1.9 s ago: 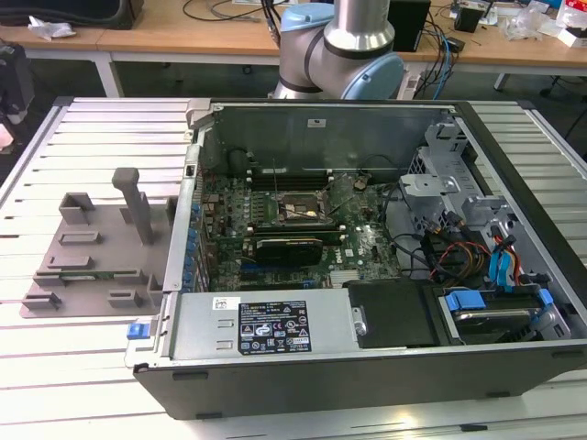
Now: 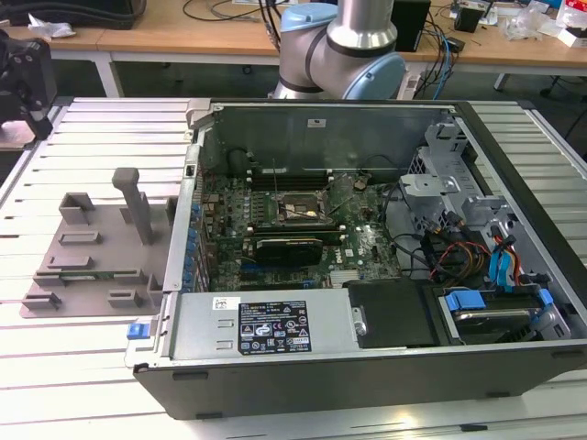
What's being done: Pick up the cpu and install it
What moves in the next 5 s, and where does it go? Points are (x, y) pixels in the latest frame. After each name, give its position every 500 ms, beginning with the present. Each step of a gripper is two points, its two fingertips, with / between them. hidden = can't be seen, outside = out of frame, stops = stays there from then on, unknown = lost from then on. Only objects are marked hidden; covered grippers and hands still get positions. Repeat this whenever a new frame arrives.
silver square CPU: (13, 136) (29, 136) (45, 136) (60, 136) (82, 136) (100, 136) (126, 135) (150, 135) (164, 134) (183, 134) (203, 134)
gripper: (50, 142)/(8, 143) (62, 142)/(20, 143) (78, 142)/(37, 143) (95, 142)/(54, 143) (111, 142)/(70, 142) (131, 141)/(90, 142) (153, 141)/(113, 142) (179, 141)/(139, 142) (194, 141)/(155, 141) (209, 141)/(170, 141) (230, 140)/(192, 141)

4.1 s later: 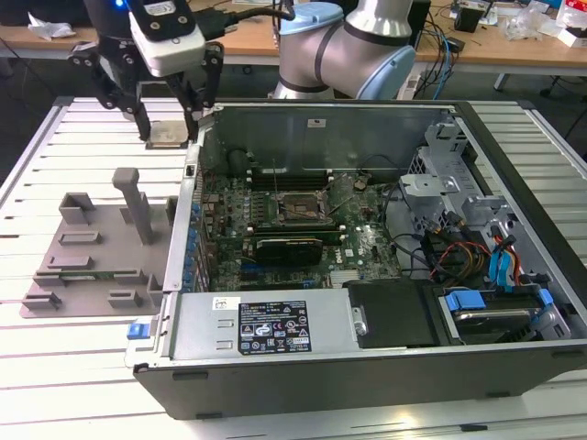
silver square CPU: (167, 134) (187, 134) (207, 134) (228, 134) (247, 134) (266, 134) (285, 134) (297, 135) (298, 136) (300, 138) (301, 143)
gripper: (196, 141)/(157, 141) (213, 140)/(174, 141) (234, 140)/(195, 141) (251, 140)/(213, 141) (276, 140)/(239, 140) (307, 139)/(269, 140) (314, 139)/(277, 140) (315, 137)/(278, 138) (317, 137)/(280, 138) (318, 141)/(281, 142) (318, 148)/(282, 149)

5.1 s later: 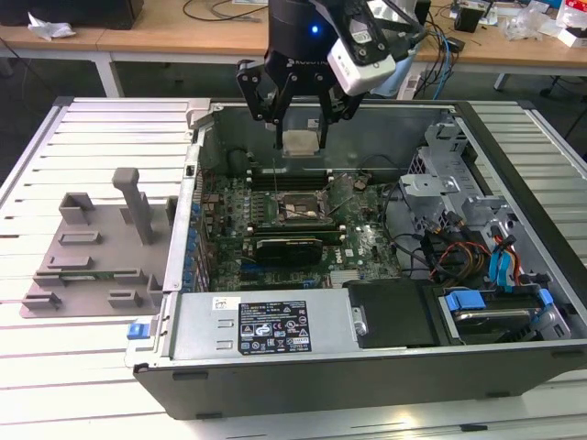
silver square CPU: (301, 144) (300, 149) (300, 154) (299, 158) (305, 162) (310, 166) stops
gripper: (318, 149)/(282, 150) (317, 154)/(282, 155) (317, 157)/(282, 157) (316, 161)/(282, 162) (320, 164)/(287, 165) (325, 168)/(292, 168) (328, 171)/(296, 172) (330, 174)/(299, 175) (329, 173)/(299, 174) (328, 170)/(297, 171) (324, 169)/(295, 170)

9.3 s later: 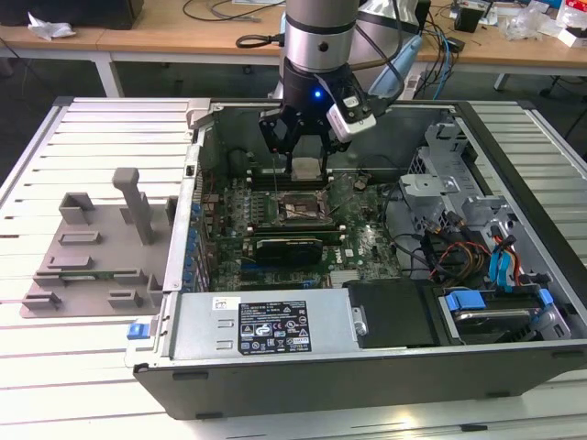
gripper: (320, 171)/(291, 171) (320, 172)/(292, 171) (321, 173)/(292, 170) (321, 175)/(293, 169) (321, 176)/(294, 168) (321, 178)/(296, 167) (320, 180)/(297, 166) (318, 181)/(299, 166) (317, 183)/(301, 166) (315, 184)/(304, 165) (312, 185)/(306, 166)

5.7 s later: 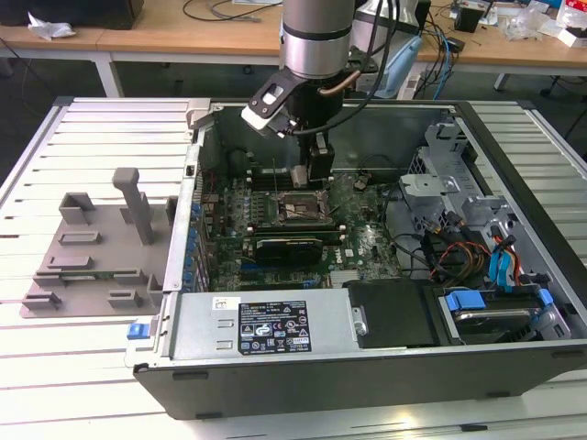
silver square CPU: (306, 176) (306, 180) (305, 184) (304, 187) (304, 190) (304, 192) (304, 196) (303, 199) stops
gripper: (313, 189)/(307, 170) (313, 193)/(307, 173) (311, 197)/(306, 178) (309, 201)/(305, 182) (309, 202)/(305, 183) (309, 205)/(305, 186) (308, 208)/(304, 188) (308, 211)/(304, 192) (307, 213)/(303, 193) stops

